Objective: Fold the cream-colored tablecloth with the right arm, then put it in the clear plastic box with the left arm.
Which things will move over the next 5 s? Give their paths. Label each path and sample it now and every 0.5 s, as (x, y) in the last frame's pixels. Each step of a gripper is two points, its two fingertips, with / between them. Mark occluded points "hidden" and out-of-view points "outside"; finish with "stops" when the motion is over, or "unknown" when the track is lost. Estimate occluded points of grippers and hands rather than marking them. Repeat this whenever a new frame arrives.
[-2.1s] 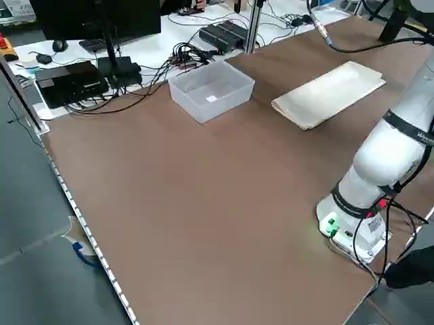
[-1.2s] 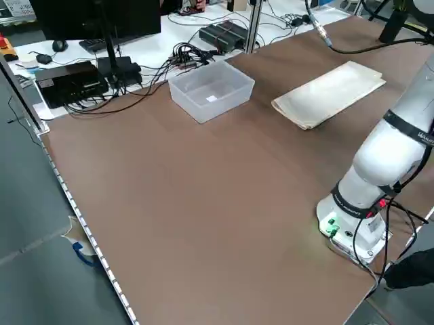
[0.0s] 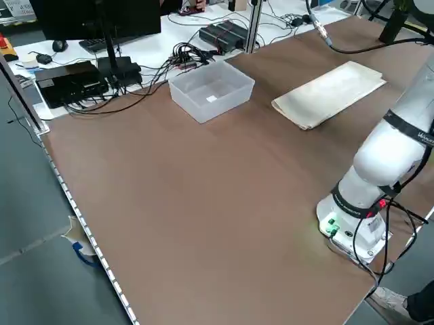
black robot gripper: outside outside (379, 10)/(389, 12) (375, 21)/(385, 22) (370, 34)/(380, 35) (361, 46)/(372, 47) (362, 55)/(372, 57) (362, 62)/(372, 63) (360, 65)/(370, 66) (358, 68)/(369, 69) (358, 70)/(367, 71)

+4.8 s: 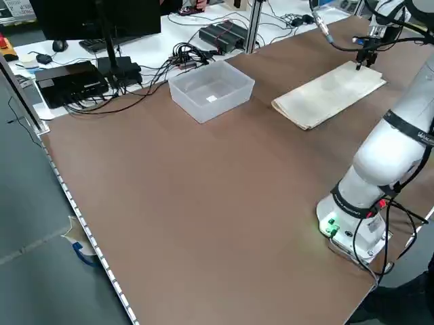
cream-colored tablecloth: (329, 94) (329, 94) (329, 94) (329, 94) (329, 94) (330, 93) (332, 90) (335, 86) (337, 83) (338, 81) (339, 79)
black robot gripper: (357, 70)/(368, 70) (358, 71)/(366, 71) (359, 72)/(364, 71) (359, 73)/(362, 72) (360, 72)/(362, 71) (360, 71)/(363, 69) (362, 63)/(365, 62) (364, 54)/(367, 53) (366, 48)/(369, 47) (368, 42)/(371, 40) (369, 38)/(371, 36)

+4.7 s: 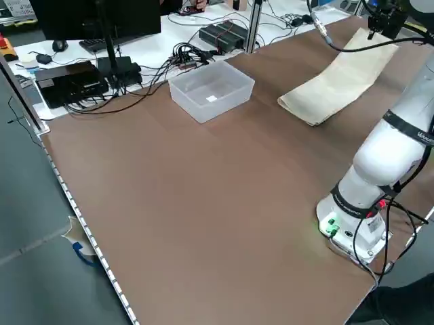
cream-colored tablecloth: (339, 80) (339, 79) (339, 78) (338, 77) (335, 81) (333, 82) (330, 83) (327, 86) (323, 89) (320, 92) (318, 94)
black robot gripper: (369, 39)/(372, 38) (369, 37)/(371, 35) (368, 34)/(371, 33) (368, 32)/(371, 30) (359, 41)/(362, 40) (352, 43)/(354, 42) (344, 45)/(347, 45) (336, 51)/(339, 50) (329, 57)/(331, 56) (324, 61)/(326, 60) (322, 65)/(324, 64)

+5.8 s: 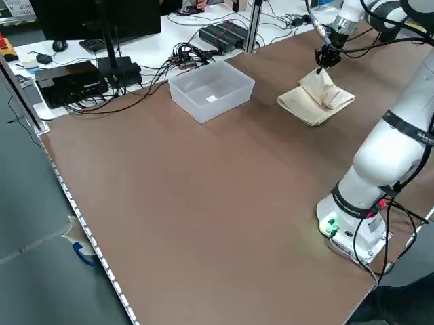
black robot gripper: (317, 74)/(319, 73) (314, 71)/(322, 72) (311, 69)/(325, 71) (317, 53)/(334, 54) (303, 49)/(320, 45) (276, 64)/(291, 53) (274, 78)/(285, 69) (273, 92)/(280, 86) (273, 101)/(278, 95) (275, 106)/(280, 99) (277, 110)/(281, 103)

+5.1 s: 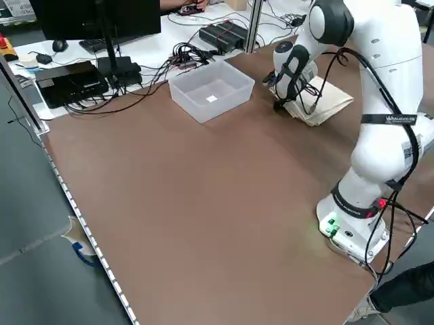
cream-colored tablecloth: (312, 100) (310, 99) (309, 99) (310, 97) (311, 96) (314, 96) (320, 97) stops
black robot gripper: (277, 111)/(281, 104) (280, 101)/(284, 96) (284, 91)/(287, 89) (293, 86)/(295, 84) (301, 81)/(304, 79) (310, 78)/(312, 77) (317, 80)/(319, 78) (320, 80)/(323, 78) (317, 80)/(321, 76) (307, 75)/(312, 70) (297, 68)/(302, 63)

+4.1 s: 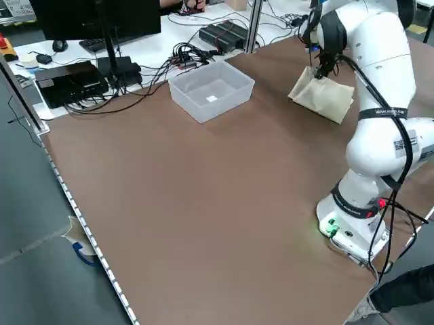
black robot gripper: (316, 80)/(320, 76) (305, 73)/(310, 68) (294, 67)/(300, 61) (290, 75)/(296, 69) (288, 86)/(294, 81) (286, 98)/(291, 93) (287, 103)/(292, 98) (288, 106)/(293, 101) (290, 110)/(294, 104) (293, 106)/(296, 101) (296, 102)/(299, 99)

